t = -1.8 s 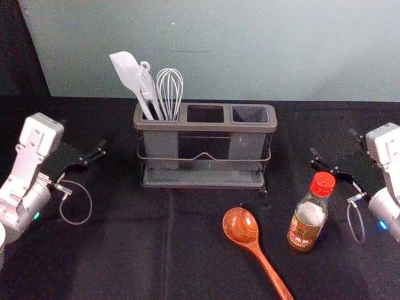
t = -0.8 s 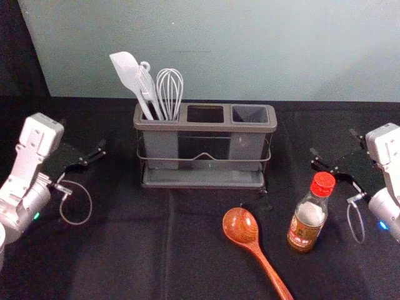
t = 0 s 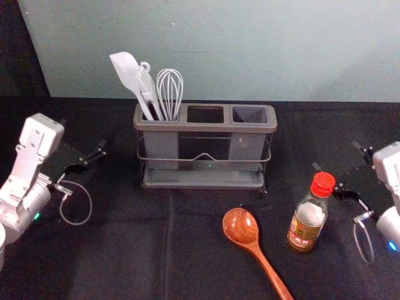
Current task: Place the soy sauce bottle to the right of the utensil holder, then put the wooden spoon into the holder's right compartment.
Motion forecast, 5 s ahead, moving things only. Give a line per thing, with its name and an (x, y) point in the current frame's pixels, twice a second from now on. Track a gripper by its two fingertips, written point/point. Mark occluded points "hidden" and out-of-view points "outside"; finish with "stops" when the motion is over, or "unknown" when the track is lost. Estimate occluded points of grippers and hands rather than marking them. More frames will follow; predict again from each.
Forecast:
soy sauce bottle with red cap: (310, 215) (310, 215) (310, 215) (310, 215) (310, 215) (310, 215) (312, 214) (316, 209) (319, 195) (320, 180) (312, 164)
robot's right gripper: (315, 167)/(351, 146) (343, 157)/(388, 137) (338, 142)/(383, 124) (304, 179)/(341, 159) (292, 190)/(328, 169) (292, 186)/(325, 168) (302, 181)/(318, 171) (311, 175)/(325, 167) (317, 164)/(331, 156) (315, 146)/(330, 138) (306, 131)/(320, 124)

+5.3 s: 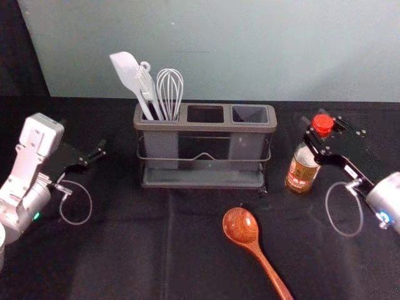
soy sauce bottle with red cap: (308, 156) (304, 148) (294, 142) (287, 139) (284, 141) stops
robot's right gripper: (303, 123)/(317, 116) (301, 114)/(315, 109) (293, 110)/(306, 105) (283, 107)/(296, 102) (282, 109)/(294, 104) (283, 102)/(311, 92) (280, 113)/(318, 95) (253, 173)/(288, 148) (229, 214)/(260, 190) stops

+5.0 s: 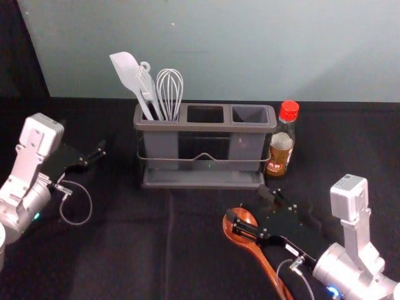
wooden spoon: (255, 249) (255, 249) (255, 249) (255, 249) (255, 249) (255, 249) (255, 249) (255, 249) (258, 247) (266, 238) (276, 221)
robot's right gripper: (228, 215)/(259, 191) (224, 228)/(255, 204) (226, 236)/(258, 214) (225, 235)/(258, 215) (221, 235)/(253, 214) (219, 236)/(251, 215) (219, 237)/(251, 216) (220, 237)/(251, 215) (223, 234)/(250, 215) (228, 230)/(255, 209) (237, 203)/(265, 177)

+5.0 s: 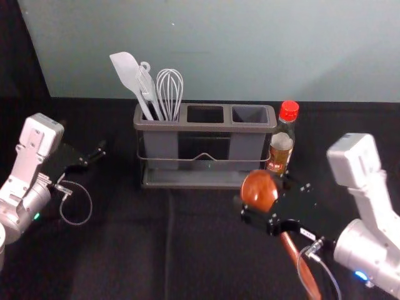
wooden spoon: (276, 221) (289, 183) (305, 173) (306, 174) (301, 155) (287, 109) (269, 65) (254, 40) (247, 45) (247, 75) (250, 96)
robot's right gripper: (237, 203)/(265, 177) (254, 162)/(290, 134) (277, 149)/(318, 122) (277, 148)/(319, 121) (277, 140)/(319, 113) (259, 87)/(298, 58) (237, 43)/(274, 14) (221, 17)/outside (218, 22)/outside (218, 51)/(249, 26) (223, 70)/(254, 48)

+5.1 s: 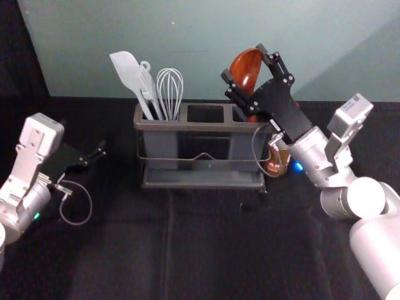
wooden spoon: (251, 99) (247, 104) (243, 109) (239, 113) stops
robot's right gripper: (224, 73)/(255, 50) (226, 81)/(256, 59) (225, 76)/(262, 51) (270, 47)/(316, 22) (335, 59)/(388, 41) (341, 111)/(386, 97) (329, 137)/(369, 122) (320, 128)/(359, 112) stops

